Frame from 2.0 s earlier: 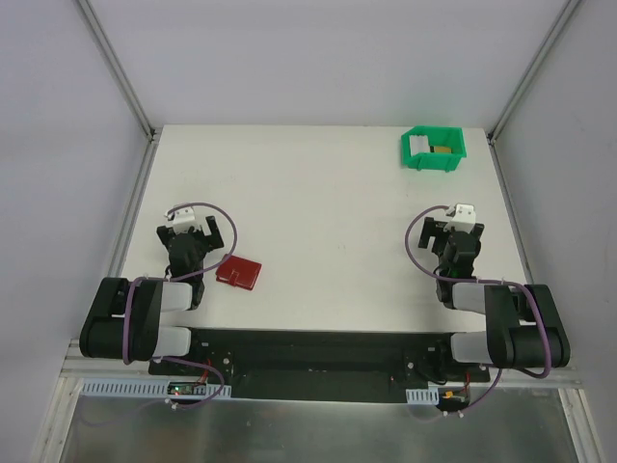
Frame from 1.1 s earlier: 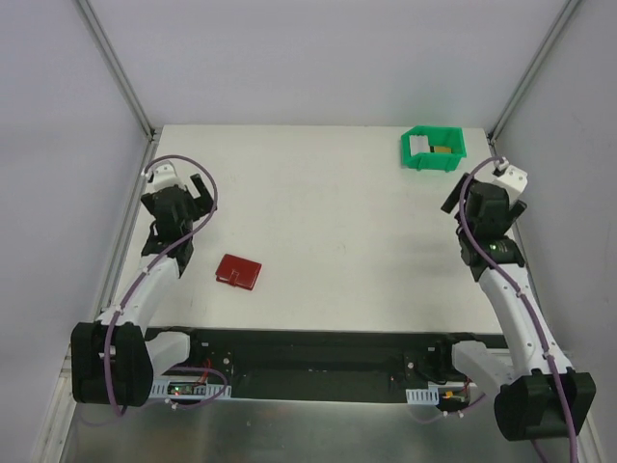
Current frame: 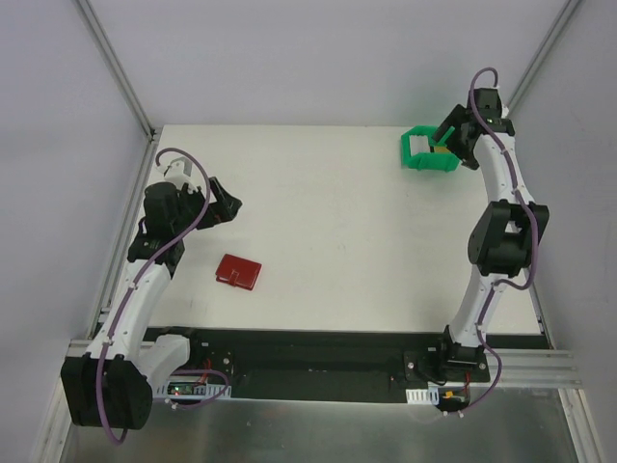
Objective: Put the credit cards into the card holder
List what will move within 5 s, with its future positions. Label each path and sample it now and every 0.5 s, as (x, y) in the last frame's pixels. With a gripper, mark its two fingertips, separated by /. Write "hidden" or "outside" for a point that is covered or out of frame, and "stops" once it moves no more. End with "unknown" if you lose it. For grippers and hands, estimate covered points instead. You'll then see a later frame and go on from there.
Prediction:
green plastic bin with cards: (433, 149) (433, 149) (433, 149) (433, 149) (432, 152) (424, 161) (406, 173) (381, 182) (358, 192) (349, 197) (343, 200)
robot's left gripper: (210, 207)/(238, 200) (215, 209)/(242, 203) (216, 213)/(243, 207) (216, 213)/(243, 207) (216, 214)/(243, 207) (216, 213)/(243, 207) (214, 213)/(241, 207) (215, 227)/(241, 219) (217, 262)/(242, 248) (214, 279)/(238, 262) (219, 275)/(239, 259)
robot's right gripper: (439, 142)/(464, 161) (447, 136)/(463, 159) (443, 141)/(454, 163) (439, 147)/(446, 165) (436, 155)/(442, 169) (428, 165)/(433, 177) (406, 179)/(412, 190) (384, 189)/(391, 200) (363, 199)/(371, 209) (350, 204)/(359, 214) (343, 209)/(353, 221)

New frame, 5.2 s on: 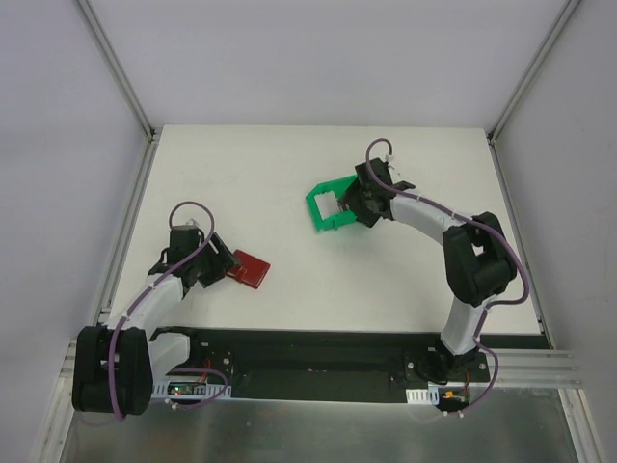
red card holder: (248, 268) (268, 271) (290, 274) (307, 277) (308, 278) (340, 262) (334, 274) (323, 285) (322, 284) (314, 280) (315, 280)
robot's left gripper: (224, 273)/(238, 262) (241, 266)/(242, 266) (271, 261)/(271, 261) (286, 267)/(286, 267) (292, 265)/(292, 265) (256, 258)/(280, 250) (244, 265)/(268, 255) (249, 275)/(271, 266) (291, 284)/(305, 279) (299, 275)/(310, 271) (295, 273)/(308, 269)
robot's right gripper: (341, 203)/(356, 217) (339, 199)/(362, 207) (325, 255)/(347, 258) (310, 276)/(327, 277) (313, 284)/(313, 284) (346, 257)/(346, 257) (334, 281)/(337, 279) (327, 278)/(343, 273) (333, 294)/(342, 293) (319, 301)/(325, 301) (331, 283)/(341, 283)

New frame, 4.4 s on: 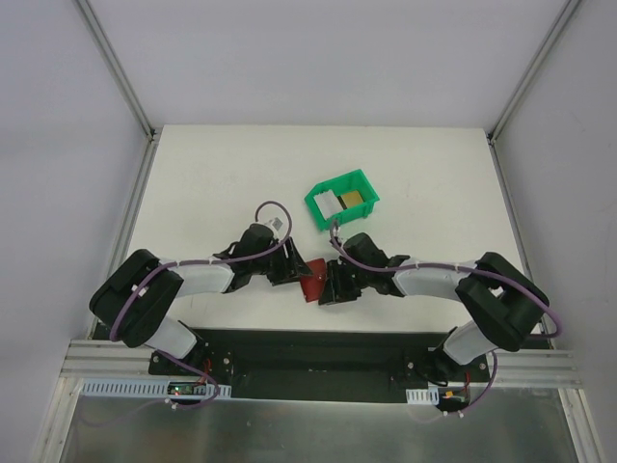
robot's left gripper: (299, 276)/(311, 272) (295, 273)/(307, 269) (300, 272)/(311, 268) (299, 272)/(308, 267) (301, 270)/(308, 267) (301, 268)/(301, 268) (311, 268)/(311, 268) (313, 274)/(313, 274) (312, 272)/(312, 272) (310, 274)/(311, 274) (301, 272)/(301, 272)
robot's right gripper: (319, 302)/(325, 302) (329, 286)/(339, 286) (323, 281)/(329, 282) (320, 282)/(321, 283) (318, 282)/(320, 282) (319, 282)/(321, 282) (325, 277)/(332, 275) (318, 283)/(324, 280) (314, 291)/(319, 288) (312, 291)/(313, 290) (314, 294)/(314, 294)

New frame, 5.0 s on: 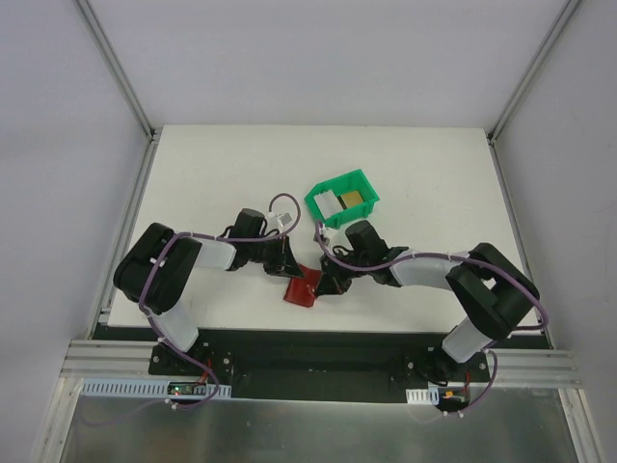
red card holder: (304, 286) (294, 276) (295, 277) (295, 278) (293, 279) stops
robot's left gripper: (301, 272)/(301, 272) (292, 264)/(292, 264) (291, 269)/(291, 269) (290, 267)/(290, 266) (285, 270)/(290, 269) (273, 265)/(285, 263) (292, 265)/(308, 268) (290, 271)/(308, 276) (291, 273)/(307, 278) (302, 275)/(303, 275) (288, 260)/(288, 260)
robot's right gripper: (315, 294)/(315, 294) (328, 306)/(329, 305) (297, 267)/(299, 266) (300, 276)/(303, 276) (310, 275)/(314, 275) stops

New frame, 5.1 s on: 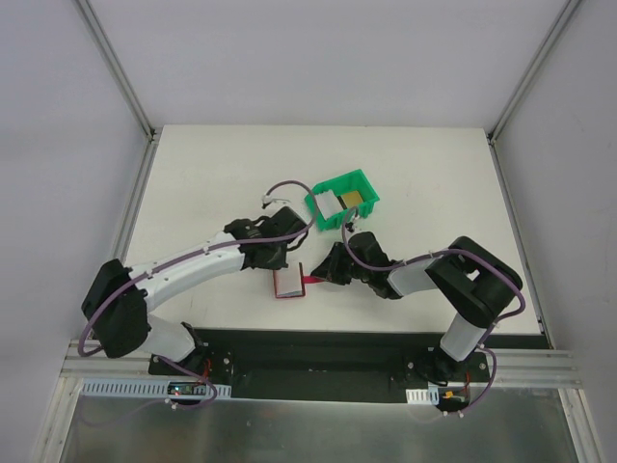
red card holder: (289, 280) (280, 288) (283, 283) (286, 278) (294, 279) (301, 280) (292, 280) (302, 282) (307, 282) stops
robot's left gripper: (273, 261)/(273, 261) (249, 290)/(249, 290) (259, 281)/(259, 281) (268, 274)/(268, 274) (270, 271)/(270, 271) (274, 270)/(274, 270) (275, 266)/(275, 266) (272, 268)/(276, 268) (269, 270)/(278, 268) (273, 279)/(283, 276) (283, 280)/(289, 278)
robot's right gripper: (312, 274)/(314, 274) (310, 276)/(313, 277) (306, 275)/(311, 276) (306, 269)/(312, 270) (319, 266)/(328, 267) (307, 263)/(314, 262) (284, 272)/(290, 271) (308, 281)/(314, 281) (319, 283)/(325, 283) stops

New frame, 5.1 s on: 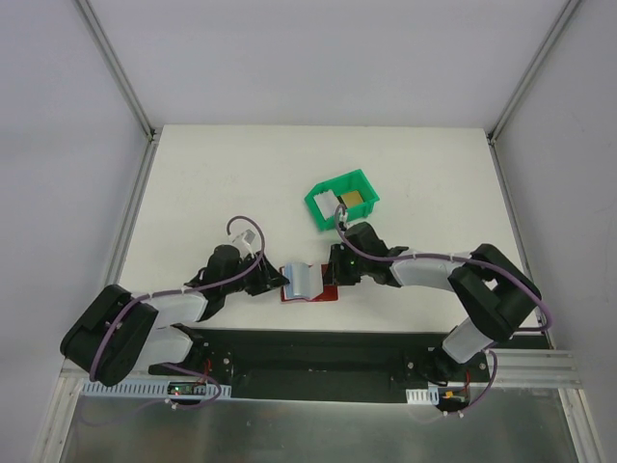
red card holder: (309, 283) (308, 283) (308, 283) (310, 283) (315, 284) (316, 283) (317, 282) (320, 288) (324, 300) (327, 311) (328, 314)
robot's left gripper: (282, 282)/(288, 280) (273, 281)/(282, 278) (270, 284)/(279, 280) (267, 287)/(279, 283) (273, 277)/(284, 273) (279, 275)/(290, 272) (283, 274)/(293, 271) (274, 279)/(289, 275) (288, 297)/(301, 295) (290, 317)/(303, 314) (294, 333)/(305, 329)
robot's right gripper: (322, 282)/(325, 283) (321, 282)/(325, 282) (321, 283)/(324, 283) (319, 284)/(324, 283) (331, 271)/(345, 270) (332, 281)/(345, 281) (331, 280)/(331, 280) (337, 294)/(337, 294) (345, 311)/(345, 311) stops

